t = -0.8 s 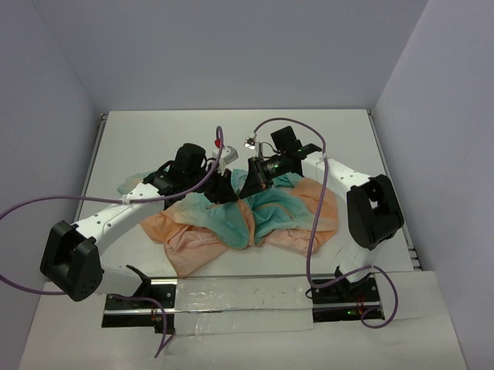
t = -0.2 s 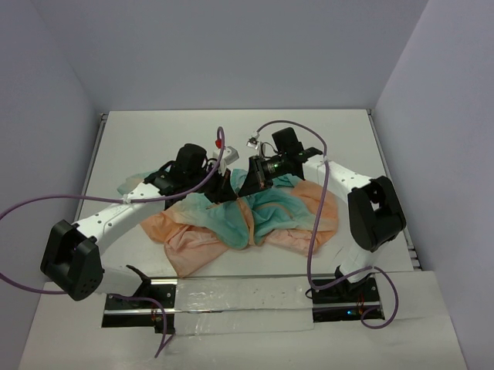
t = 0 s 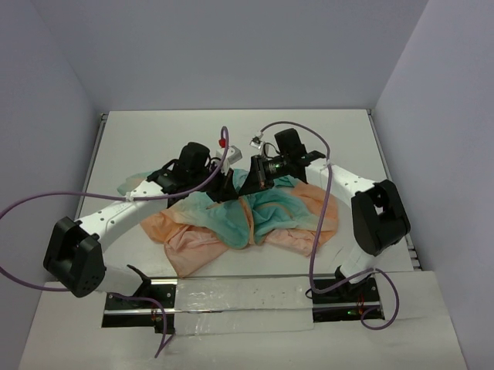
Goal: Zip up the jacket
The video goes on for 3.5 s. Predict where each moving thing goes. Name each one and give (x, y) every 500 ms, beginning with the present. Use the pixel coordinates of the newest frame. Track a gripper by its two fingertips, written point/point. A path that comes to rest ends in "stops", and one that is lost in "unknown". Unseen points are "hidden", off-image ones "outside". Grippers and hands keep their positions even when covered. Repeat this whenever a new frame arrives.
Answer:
teal and orange jacket: (232, 217) (232, 214) (243, 199) (255, 185) (261, 173) (269, 171) (276, 170) (254, 176)
robot's left gripper: (238, 197)/(238, 197) (251, 206)/(251, 206) (257, 210)/(257, 210) (266, 232)/(266, 232) (274, 257)/(274, 257) (259, 275)/(259, 275) (230, 224)/(230, 224) (165, 149)/(191, 145)
robot's right gripper: (239, 193)/(239, 193) (239, 177)/(239, 177) (244, 141)/(244, 141) (275, 85)/(275, 85) (306, 19)/(306, 19) (319, 25)/(319, 25) (315, 53)/(315, 53) (309, 103)/(321, 115)

